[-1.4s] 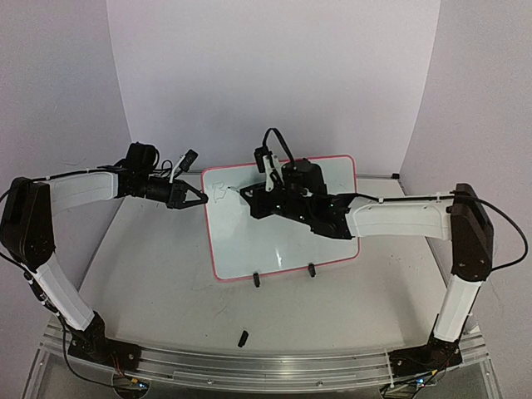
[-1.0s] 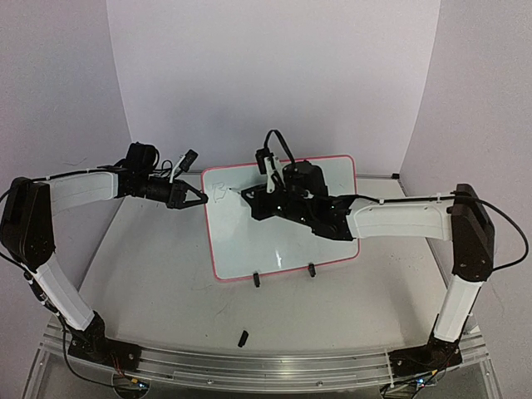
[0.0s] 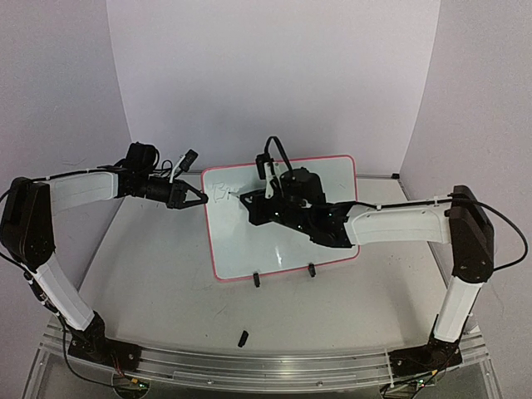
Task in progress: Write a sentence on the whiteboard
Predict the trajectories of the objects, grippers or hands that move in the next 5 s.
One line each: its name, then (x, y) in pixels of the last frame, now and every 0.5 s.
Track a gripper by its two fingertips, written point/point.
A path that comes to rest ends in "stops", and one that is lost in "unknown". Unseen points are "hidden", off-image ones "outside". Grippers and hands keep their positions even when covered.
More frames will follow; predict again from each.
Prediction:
whiteboard marker: (244, 199) (246, 197) (248, 195) (250, 193) (251, 192) (252, 191) (254, 190) (251, 191) (250, 190) (251, 189) (259, 188)
right gripper: (240, 195)/(239, 199) (243, 193)/(242, 198) (245, 191)/(244, 196) (248, 190)/(247, 194) (249, 188)/(248, 193) (251, 187)/(250, 191) (252, 186)/(251, 190) (248, 187)/(247, 191) (247, 187)/(246, 191) (248, 186)/(247, 190) (256, 185)/(256, 189)

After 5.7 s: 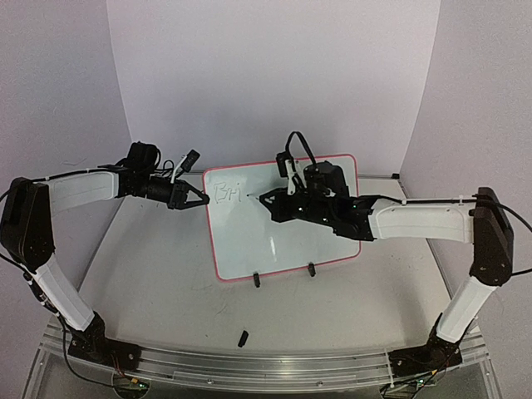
whiteboard marker: (263, 199) (261, 196) (258, 198) (259, 202) (261, 205) (260, 215) (254, 212) (265, 189) (266, 194) (265, 200) (266, 200)
right gripper: (259, 196)/(259, 200) (259, 193)/(258, 197) (255, 194)/(255, 199) (257, 199)/(256, 203) (257, 201)/(257, 205) (257, 212)/(256, 216) (251, 209)/(251, 213) (263, 186)/(262, 190) (263, 190)/(262, 194) (263, 196)/(262, 200) (263, 196)/(263, 200)

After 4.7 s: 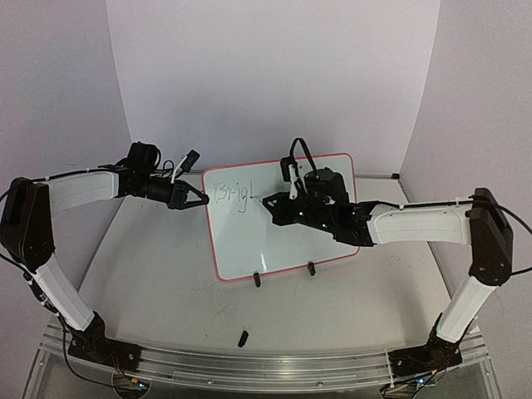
whiteboard marker: (265, 203) (266, 198) (268, 195) (271, 200) (275, 200) (280, 197) (284, 195) (283, 195) (280, 195) (284, 192) (284, 188)
right gripper: (263, 199)/(262, 203) (264, 194)/(263, 198) (266, 191)/(265, 195) (269, 196)/(268, 201) (273, 196)/(272, 201) (278, 194)/(277, 199) (282, 192)/(282, 197) (281, 192)/(280, 196) (277, 192)/(277, 196) (282, 189)/(281, 193) (282, 184)/(281, 188)

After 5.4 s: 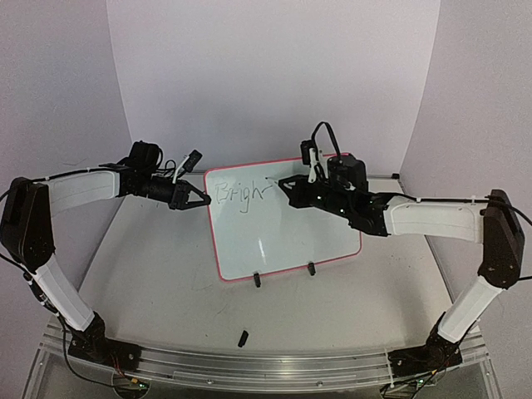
whiteboard marker: (281, 184) (282, 193) (287, 201) (290, 195) (291, 193) (291, 197) (292, 197) (293, 191) (295, 193) (298, 199) (300, 199)
right gripper: (278, 180)/(278, 185) (279, 190)/(278, 194) (285, 198)/(284, 202) (287, 192)/(287, 197) (289, 190)/(288, 194) (288, 193)/(288, 198) (289, 194)/(288, 198) (291, 187)/(290, 191) (293, 189)/(292, 193) (295, 195)/(294, 199) (298, 195)/(297, 199)

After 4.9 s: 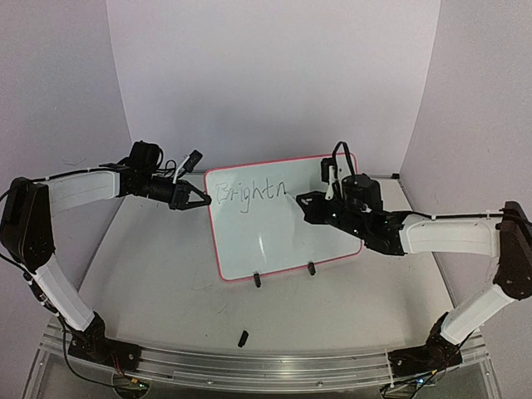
whiteboard marker: (299, 200) (304, 194) (303, 196) (304, 192) (303, 189) (300, 192) (305, 195) (311, 190) (310, 188) (309, 193) (312, 196)
right gripper: (297, 196)/(296, 200) (302, 190)/(301, 194) (300, 193)/(299, 197) (301, 188)/(300, 193) (301, 185)/(300, 189) (298, 188)/(297, 192) (302, 191)/(301, 195) (308, 186)/(307, 190) (308, 184)/(307, 188) (306, 190)/(305, 194) (310, 192)/(309, 196)

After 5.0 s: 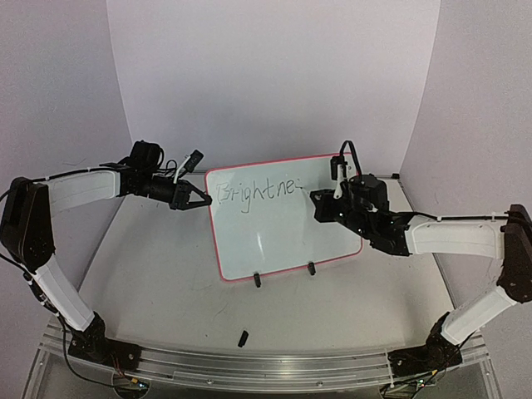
whiteboard marker: (313, 196) (310, 200) (316, 186) (317, 185) (317, 186) (315, 192) (319, 194) (318, 196) (323, 193) (329, 192) (335, 191)
right gripper: (310, 192)/(309, 196) (308, 197)/(307, 201) (314, 181)/(313, 186) (315, 181)/(314, 185) (315, 182)/(313, 186) (313, 188)/(312, 192) (317, 190)/(316, 194) (316, 192)/(315, 196) (320, 188)/(319, 193) (326, 187)/(326, 192) (333, 186)/(332, 191)

